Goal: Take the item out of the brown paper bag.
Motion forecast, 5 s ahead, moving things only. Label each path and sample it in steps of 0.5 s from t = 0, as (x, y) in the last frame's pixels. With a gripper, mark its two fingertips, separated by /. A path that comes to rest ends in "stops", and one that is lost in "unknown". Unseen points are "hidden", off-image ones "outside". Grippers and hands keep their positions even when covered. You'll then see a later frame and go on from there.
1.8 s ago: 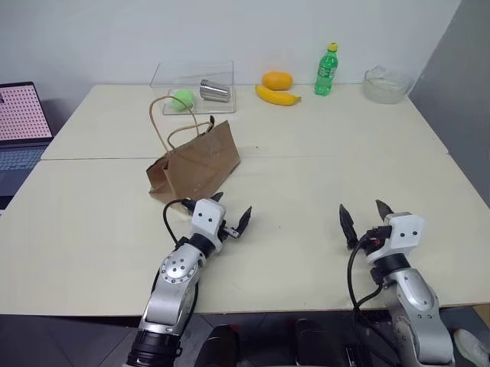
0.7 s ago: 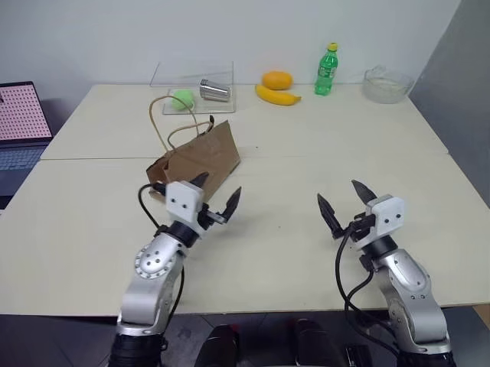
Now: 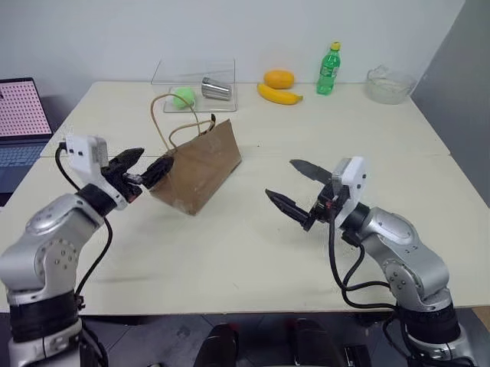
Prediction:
brown paper bag: (194, 166) (194, 166) (194, 166) (192, 165) (188, 155) (197, 150) (230, 147) (245, 144) (255, 142) (258, 150) (257, 157)
left gripper: (144, 149)/(173, 158) (155, 132)/(183, 139) (159, 115)/(185, 123) (163, 101)/(178, 108) (176, 87)/(184, 92) (205, 74)/(210, 79) (247, 73)/(252, 78) (266, 72)/(268, 77) (280, 65)/(282, 70) (282, 82)/(283, 88) (269, 98)/(271, 112)
right gripper: (265, 190)/(289, 161) (256, 194)/(278, 160) (253, 193)/(274, 155) (254, 194)/(274, 155) (260, 195)/(280, 157) (271, 194)/(294, 155) (286, 197)/(314, 160) (296, 193)/(327, 159) (303, 189)/(336, 157) (310, 186)/(343, 158) (309, 184)/(343, 156)

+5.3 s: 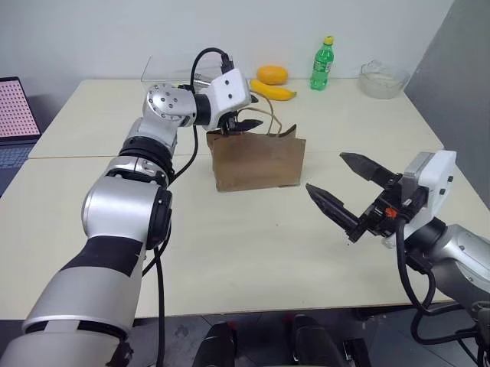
brown paper bag: (257, 157) (257, 157) (257, 157) (257, 157) (257, 158) (255, 168) (255, 185) (260, 206) stops
left gripper: (259, 100)/(263, 122) (227, 95)/(238, 125) (213, 154)/(236, 181) (207, 176)/(236, 202) (211, 180)/(239, 208) (209, 190)/(236, 219) (205, 200)/(229, 233) (203, 193)/(224, 231) (226, 208)/(233, 249) (251, 229)/(240, 271) (270, 226)/(259, 265)
right gripper: (305, 183)/(339, 154) (297, 185)/(327, 154) (289, 130)/(313, 107) (284, 113)/(291, 105) (273, 137)/(276, 134) (271, 161)/(273, 158) (272, 198)/(274, 195) (270, 196)/(272, 193) (285, 225)/(292, 207) (299, 265)/(312, 229) (306, 277)/(322, 243)

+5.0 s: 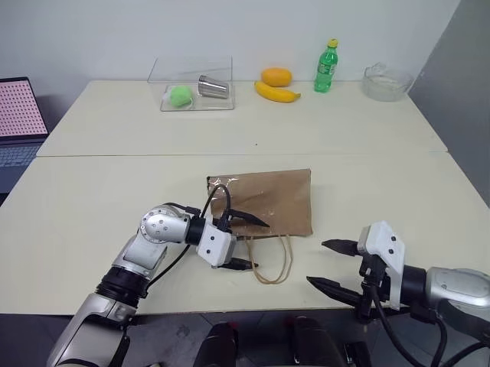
brown paper bag: (260, 206) (260, 205) (261, 205) (262, 200) (262, 197) (262, 194) (265, 185) (271, 173) (270, 173) (266, 177) (265, 182)
left gripper: (270, 226)/(259, 265) (275, 228)/(266, 253) (281, 230)/(276, 238) (284, 213)/(281, 217) (281, 202)/(279, 206) (281, 195)/(280, 200) (288, 152)/(288, 157) (292, 97)/(294, 102) (289, 89)/(292, 94) (286, 101)/(289, 106) (289, 108)/(290, 114)
right gripper: (306, 277)/(322, 243) (307, 279)/(323, 245) (306, 279)/(322, 245) (289, 282)/(302, 243) (254, 282)/(262, 246) (250, 263)/(256, 254) (260, 254)/(264, 249) (266, 249)/(268, 246) (261, 248)/(271, 231) (256, 245)/(276, 211) (270, 240)/(287, 203)

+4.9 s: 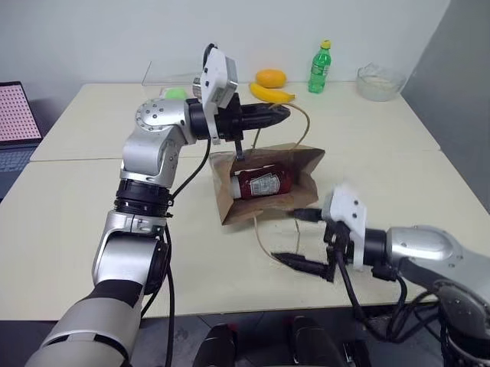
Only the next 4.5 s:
brown paper bag: (265, 182) (266, 183) (266, 185) (265, 184) (263, 177) (260, 169) (260, 164) (258, 164) (260, 164) (257, 158)
red ketchup bottle: (263, 183) (263, 184) (263, 184) (263, 184) (258, 180) (254, 176) (301, 113) (364, 170) (379, 192) (380, 194)
left gripper: (289, 109)/(290, 114) (289, 107)/(291, 113) (288, 104)/(290, 109) (284, 99)/(286, 104) (277, 93)/(279, 98) (270, 88)/(273, 93) (271, 90)/(273, 94) (272, 91)/(275, 95) (275, 95)/(277, 100) (258, 82)/(268, 102)
right gripper: (271, 254)/(288, 213) (264, 199)/(278, 172) (253, 197)/(260, 170) (255, 197)/(260, 170) (256, 195)/(259, 166) (257, 193)/(259, 162) (294, 145)/(312, 107) (360, 183)/(369, 159) (360, 182)/(380, 149) (313, 180)/(342, 154)

